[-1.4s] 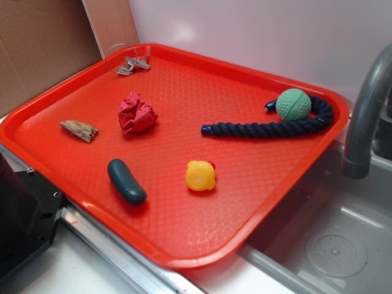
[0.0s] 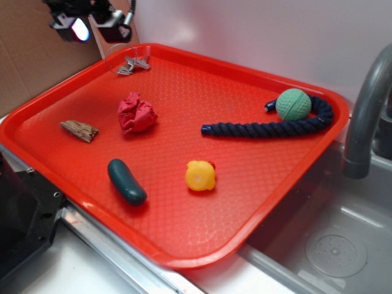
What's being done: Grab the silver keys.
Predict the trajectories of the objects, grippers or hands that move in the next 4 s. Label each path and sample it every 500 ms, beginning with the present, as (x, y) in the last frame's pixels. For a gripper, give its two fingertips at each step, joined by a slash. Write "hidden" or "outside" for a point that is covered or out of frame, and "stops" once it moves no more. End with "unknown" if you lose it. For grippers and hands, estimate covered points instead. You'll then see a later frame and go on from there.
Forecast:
silver keys on a wire ring: (129, 62) (129, 62) (129, 62) (129, 62) (129, 62) (128, 64) (127, 65) (124, 66) (120, 67)
robot's right gripper: (87, 38)/(121, 38) (101, 46)/(132, 43) (109, 43)/(139, 41) (104, 42)/(133, 49) (107, 47)/(133, 58) (112, 53)/(137, 65) (125, 60)/(136, 66) (127, 65)/(133, 69) (125, 67)/(131, 71)

